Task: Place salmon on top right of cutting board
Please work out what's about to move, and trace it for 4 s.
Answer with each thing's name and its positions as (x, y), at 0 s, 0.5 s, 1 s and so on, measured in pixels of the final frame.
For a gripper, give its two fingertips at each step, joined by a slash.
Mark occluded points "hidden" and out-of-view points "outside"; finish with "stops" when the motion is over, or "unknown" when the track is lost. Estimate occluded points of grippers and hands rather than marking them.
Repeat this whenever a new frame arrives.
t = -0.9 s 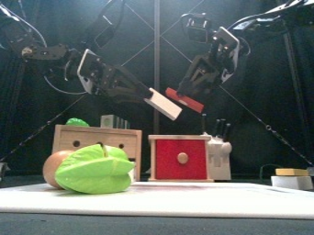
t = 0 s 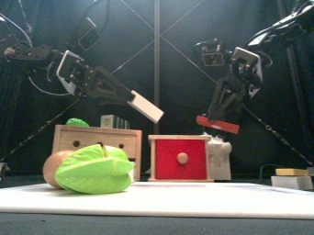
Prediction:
salmon-red block: (218, 125) (227, 135) (229, 132) (230, 130) (245, 151) (252, 173) (252, 178) (251, 182) (251, 182)
pale wooden block: (146, 106) (145, 107) (144, 106) (140, 93) (131, 90) (129, 93) (128, 93) stops
left gripper: (134, 96)/(130, 103) (133, 97)/(129, 103) (133, 95)/(129, 102) (130, 84)/(126, 90) (120, 81)/(116, 87) (118, 84)/(115, 90) stops
right gripper: (211, 121)/(224, 124) (217, 131)/(230, 131) (218, 131)/(230, 129) (220, 129)/(233, 126) (233, 149)/(249, 147) (239, 170)/(256, 170) (238, 174)/(256, 175) (232, 170)/(252, 173) (217, 140)/(234, 146)

